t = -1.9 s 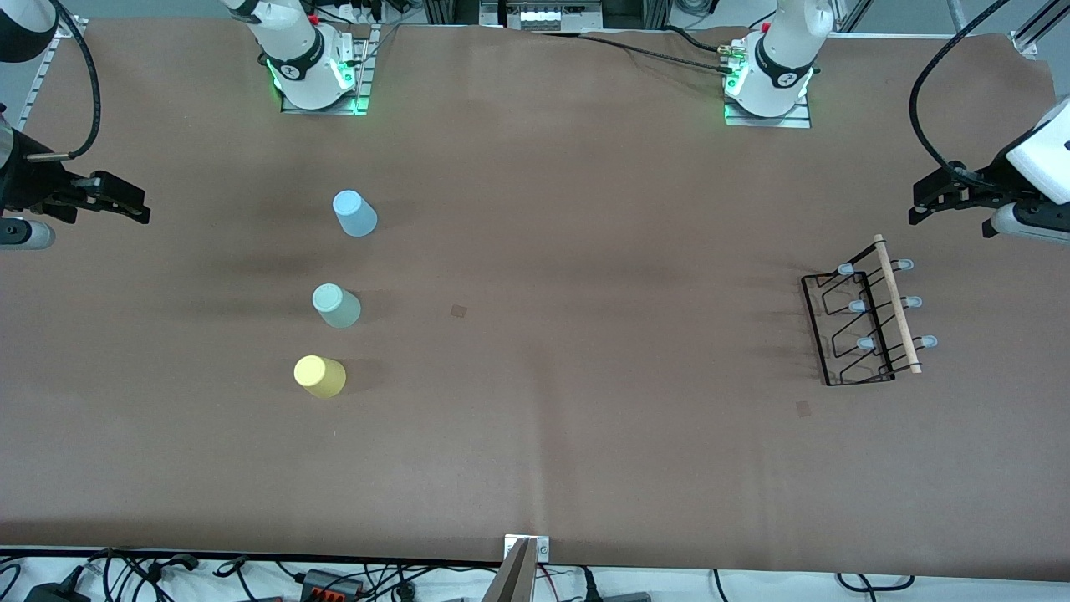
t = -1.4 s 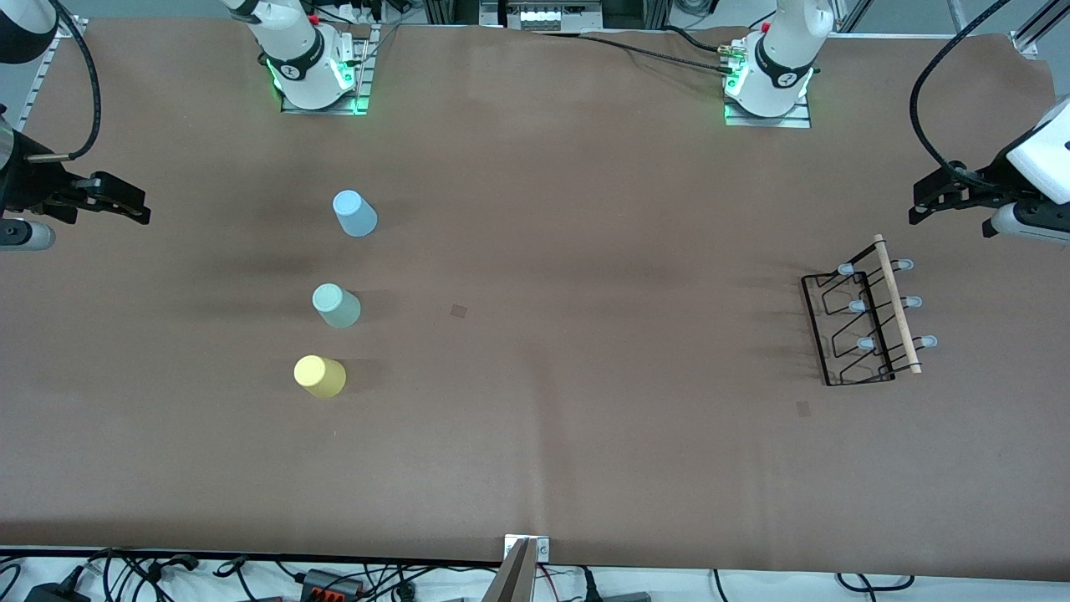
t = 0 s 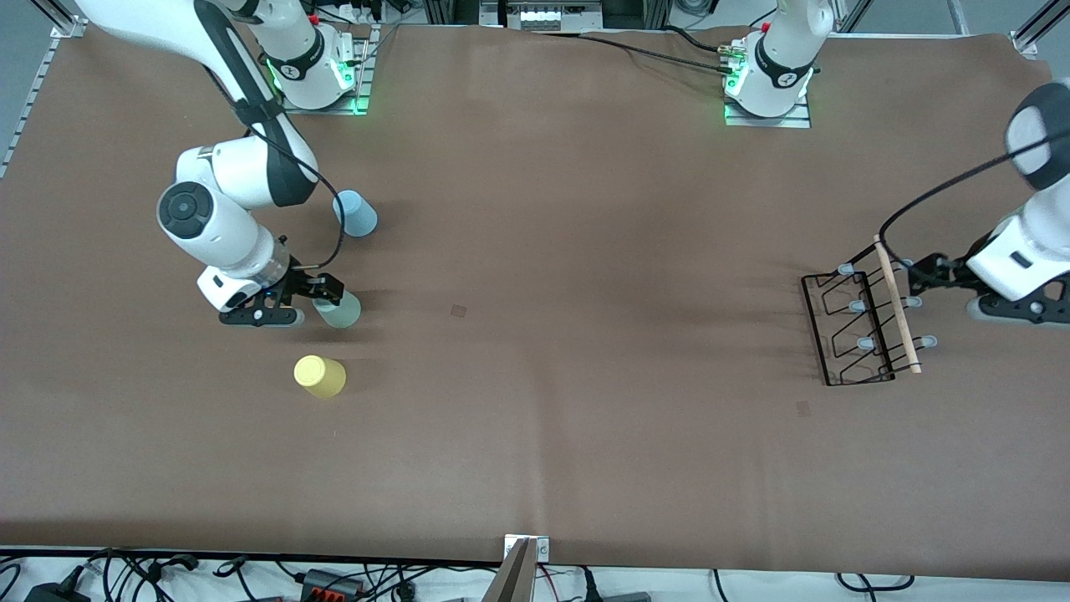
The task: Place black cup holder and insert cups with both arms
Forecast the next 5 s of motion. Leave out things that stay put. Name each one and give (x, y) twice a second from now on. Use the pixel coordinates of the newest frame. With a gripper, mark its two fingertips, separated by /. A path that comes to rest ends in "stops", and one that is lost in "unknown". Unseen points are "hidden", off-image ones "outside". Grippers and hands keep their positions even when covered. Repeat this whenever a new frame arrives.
black wire cup holder with wooden handle: (864, 316) (864, 316) (847, 310) (808, 296) (746, 282) (648, 274) (597, 273) stops
pale green cup: (336, 304) (336, 304) (335, 306) (334, 309) (327, 307) (298, 279) (272, 243) (281, 238) (317, 230) (410, 218) (503, 205)
robot's left gripper: (916, 290)/(978, 295) (874, 298)/(920, 301) (886, 299)/(898, 299) (875, 299)/(885, 300) (762, 267)/(772, 268) (650, 249)/(659, 250) (600, 255)/(608, 256) (589, 252)/(600, 252) (590, 248)/(634, 251) (675, 241)/(732, 250) (820, 266)/(883, 279)
robot's right gripper: (289, 302)/(334, 302) (301, 295)/(344, 295) (305, 296)/(348, 296) (306, 298)/(348, 298) (311, 306)/(341, 306) (269, 269)/(304, 266) (239, 231)/(276, 225) (247, 228)/(284, 222) (283, 219)/(319, 217) (405, 192)/(439, 200) (512, 180)/(543, 192)

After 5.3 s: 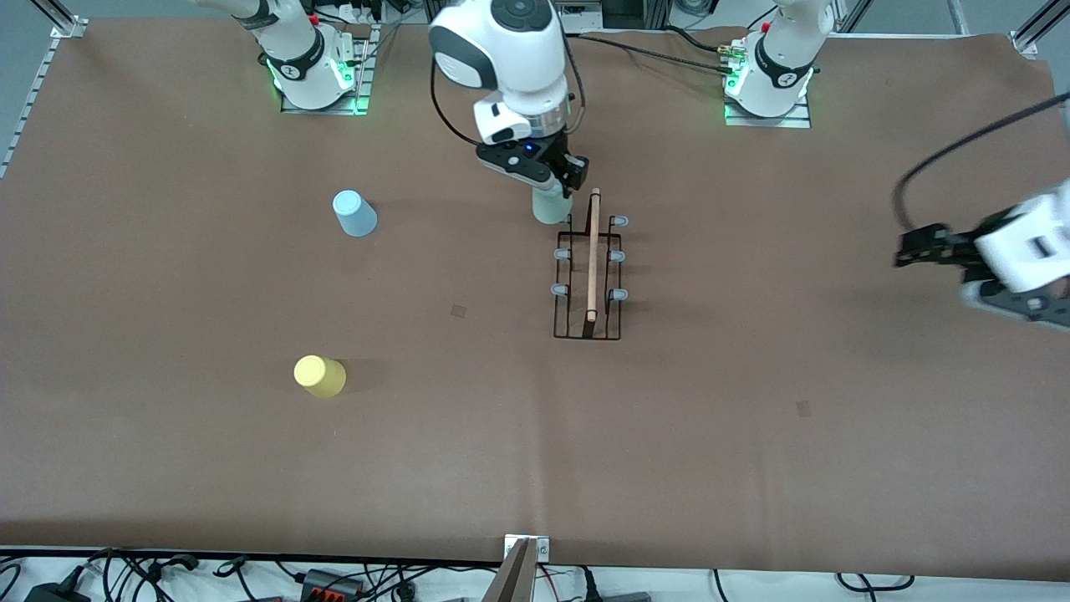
pale green cup: (552, 199) (554, 210) (557, 220) (560, 231) (560, 231) (560, 231) (560, 231) (560, 231) (560, 231) (560, 231) hidden
yellow cup: (319, 376) (319, 376) (319, 376) (319, 376) (319, 376) (319, 376) (320, 375) (348, 347) (377, 319) (506, 271) (559, 275)
robot's left gripper: (898, 260)/(960, 277) (938, 255)/(1002, 276) (941, 257)/(1007, 272) (932, 260)/(998, 267) (917, 246)/(986, 251) (897, 224)/(968, 227) (886, 221)/(956, 225) stops
robot's right gripper: (536, 182)/(566, 194) (550, 194)/(580, 205) (542, 204)/(586, 218) (398, 272)/(448, 282) (271, 318)/(323, 314) (272, 362)/(320, 353) (296, 372)/(340, 364) (297, 378)/(328, 372) (343, 315)/(379, 315) (489, 254)/(525, 262) (542, 259)/(577, 267)

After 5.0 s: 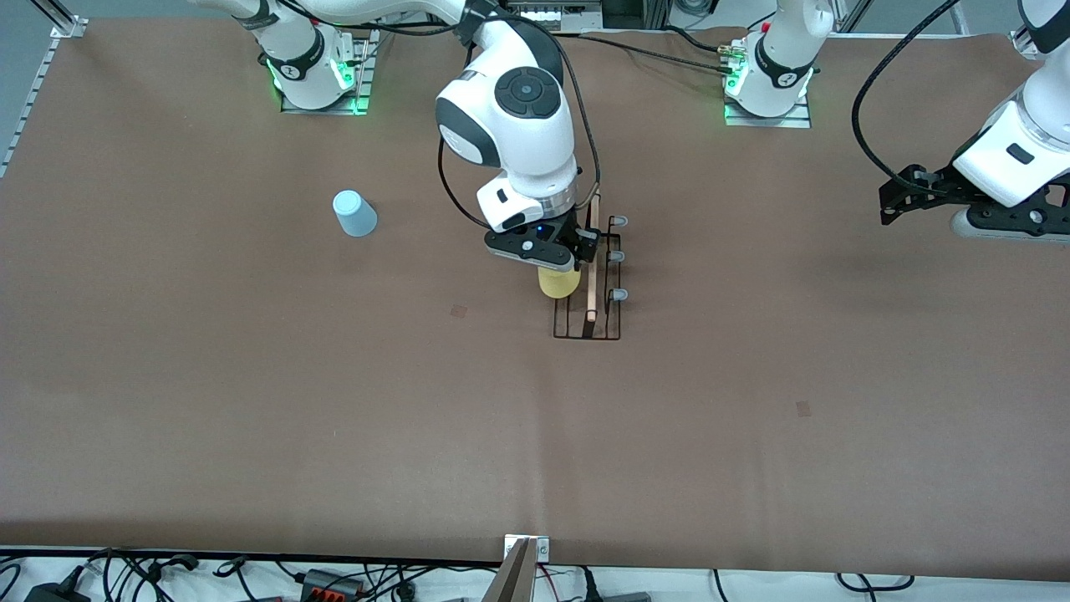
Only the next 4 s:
yellow cup: (558, 274) (563, 293) stops
robot's right gripper: (542, 258)/(576, 267) (547, 278)/(580, 286) (531, 283)/(578, 295) (373, 283)/(432, 296) (164, 249)/(231, 258) (39, 212)/(108, 223) (31, 201)/(103, 206) stops

